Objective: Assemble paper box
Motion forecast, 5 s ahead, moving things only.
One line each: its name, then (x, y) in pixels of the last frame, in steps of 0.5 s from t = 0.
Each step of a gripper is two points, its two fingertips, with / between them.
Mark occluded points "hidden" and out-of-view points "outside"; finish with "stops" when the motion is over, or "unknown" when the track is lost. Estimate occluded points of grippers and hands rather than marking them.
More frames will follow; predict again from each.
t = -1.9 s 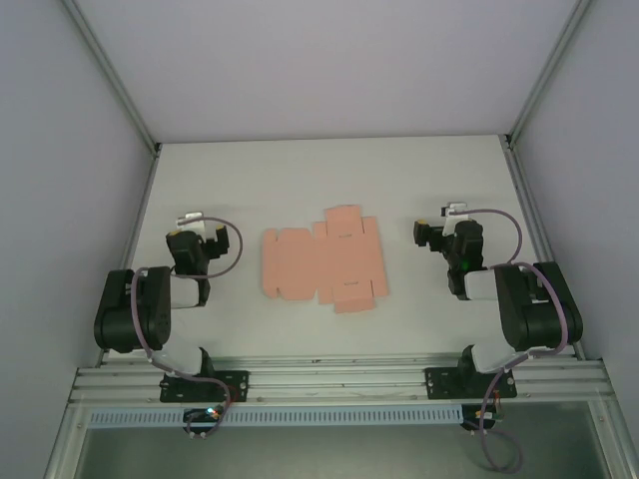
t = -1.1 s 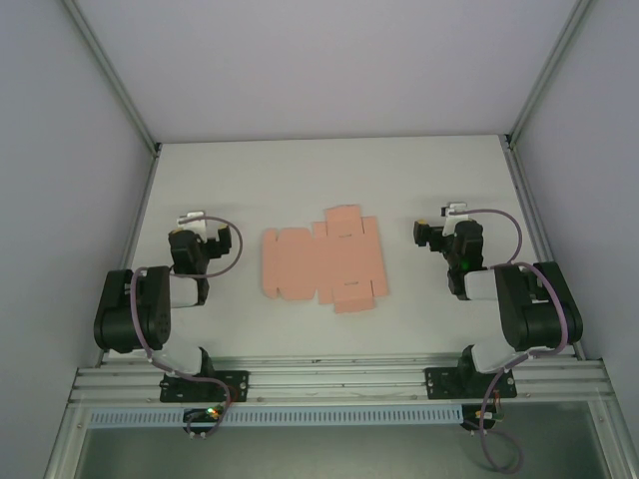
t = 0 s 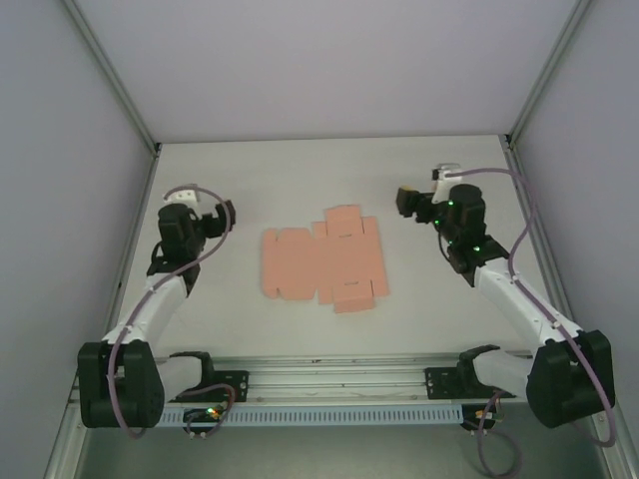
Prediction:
pink paper box: (327, 260) (326, 259) (324, 258) (325, 241) (324, 210) (326, 213) (324, 249) (310, 271) stops
robot's left gripper: (188, 207)/(223, 199) (245, 247)/(272, 239) (276, 251)/(289, 247) (284, 228)/(284, 228) (275, 207)/(276, 207) (272, 209)/(273, 209) (238, 238)/(265, 228) (272, 224)/(295, 216) (291, 203)/(312, 196) (308, 218)/(323, 214) (315, 220)/(318, 219)
robot's right gripper: (404, 186)/(435, 184) (354, 241)/(366, 241) (352, 243)/(363, 245) (361, 232)/(385, 235) (382, 229)/(395, 228) (383, 223)/(383, 223) (369, 245)/(369, 245) (354, 238)/(354, 238) (345, 235)/(345, 235) stops

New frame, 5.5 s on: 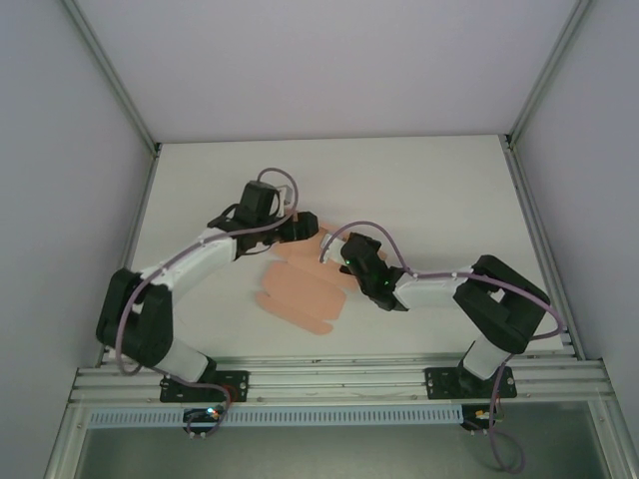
pink paper box: (316, 271) (314, 267) (313, 262) (313, 263) (316, 261) (315, 265) (323, 265) (320, 264) (324, 264) (328, 264) (331, 261)
robot's left gripper: (290, 225)/(316, 222) (251, 245)/(275, 239) (252, 248)/(275, 242) (282, 249)/(296, 247) (294, 244)/(297, 244) (286, 249)/(297, 248) (229, 234)/(259, 226) (235, 227)/(258, 219) (277, 235)/(286, 234) (287, 238)/(298, 240) (289, 236)/(300, 239)
robot's right gripper: (349, 234)/(349, 234) (353, 231)/(353, 231) (352, 232)/(352, 232) (351, 234)/(351, 234) (353, 234)/(353, 234) (354, 235)/(354, 235) (351, 226)/(351, 226) (340, 224)/(340, 224) (343, 224)/(343, 224) (344, 225)/(344, 225) (349, 221)/(349, 221)

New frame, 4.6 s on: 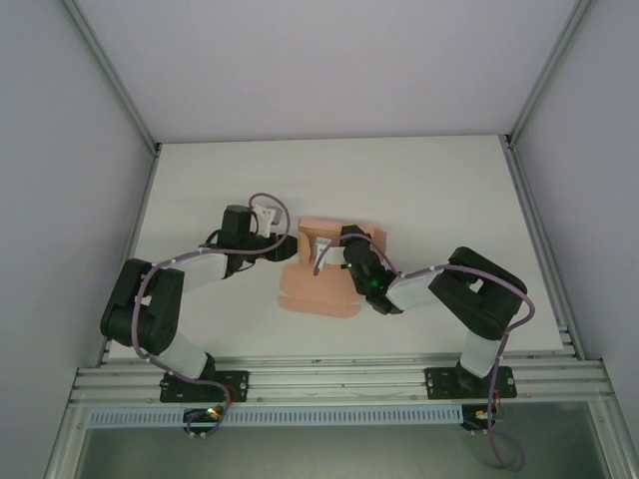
robot's left gripper: (287, 238)/(299, 240) (290, 234)/(302, 238) (297, 237)/(309, 242) (301, 238)/(305, 240) (305, 230)/(306, 231) (312, 233)/(312, 233) (320, 238)/(321, 238) (321, 240)/(322, 240) stops
robot's right gripper: (346, 224)/(346, 224) (349, 221)/(349, 221) (346, 231)/(346, 231) (346, 234)/(346, 234) (348, 233)/(348, 233) (351, 249)/(365, 226) (344, 215)/(364, 202) (336, 230)/(353, 223) (330, 229)/(346, 223) stops

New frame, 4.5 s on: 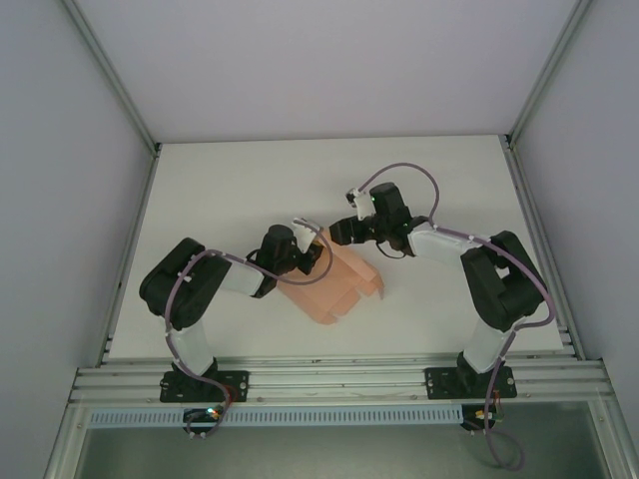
pink paper box: (329, 275) (329, 275) (329, 274) (325, 265) (324, 259) (327, 259) (327, 258) (325, 257) (324, 256) (322, 254) (320, 251)
robot's left gripper: (320, 239)/(323, 241) (319, 238)/(326, 242) (320, 233)/(321, 234) (300, 219)/(301, 219) (303, 225)/(304, 226) (307, 227)/(308, 227) (303, 223)/(304, 223) stops
robot's right gripper: (329, 230)/(344, 224) (328, 232)/(343, 225) (328, 230)/(346, 222) (356, 230)/(387, 218) (353, 244)/(382, 232) (346, 235)/(377, 223) (368, 248)/(401, 237) (379, 251)/(413, 245) (364, 234)/(395, 227) (349, 233)/(380, 225) (359, 238)/(391, 227)

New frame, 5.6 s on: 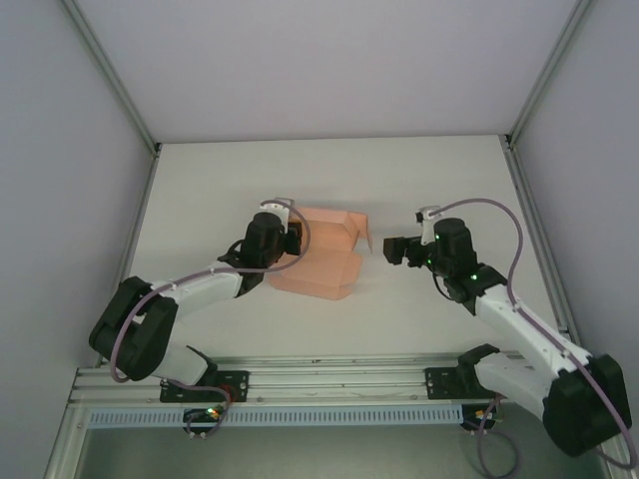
pink paper box: (318, 251) (316, 252) (313, 250) (313, 254) (319, 249) (326, 241) (326, 241) (326, 242) (326, 242) (312, 260) (309, 268)
robot's left gripper: (296, 220)/(297, 220) (296, 220)/(298, 220) (290, 220)/(291, 220) (295, 222)/(296, 222) (299, 222)/(300, 222) (300, 220)/(301, 220) (295, 219)/(296, 219) (296, 220)/(297, 219) (299, 215)/(300, 215) (299, 221)/(300, 222) (313, 252)/(313, 253)
robot's right gripper: (388, 237)/(421, 232) (352, 236)/(379, 227) (342, 233)/(363, 225) (346, 242)/(364, 230) (345, 231)/(360, 223) (355, 210)/(356, 210) (355, 208)/(356, 208) (350, 209)/(364, 207) (338, 222)/(372, 208) (418, 228)/(456, 235) (427, 249)/(464, 258)

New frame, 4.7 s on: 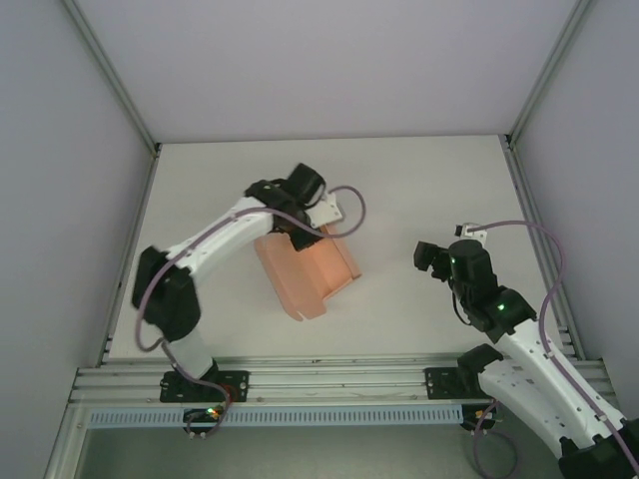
pink paper box: (307, 266) (311, 268) (315, 270) (319, 272) (319, 272) (312, 263) (319, 256) (324, 255) (325, 255) (326, 245) (326, 227)
robot's left gripper: (313, 232)/(314, 234) (314, 250)/(314, 252) (321, 228)/(323, 261) (278, 163)/(308, 190) (213, 246)/(248, 243) (211, 242)/(246, 238) (214, 235)/(248, 230) (243, 236)/(275, 241) (286, 229)/(298, 240) (291, 234)/(292, 234) (295, 208)/(295, 208)
robot's right gripper: (425, 242)/(462, 250) (425, 251)/(462, 260) (414, 253)/(450, 257) (358, 242)/(388, 229) (315, 249)/(324, 231) (324, 250)/(325, 249) (351, 259)/(354, 259) (340, 252)/(371, 244) (347, 237)/(368, 217) (353, 226)/(353, 226) (352, 205)/(352, 205)

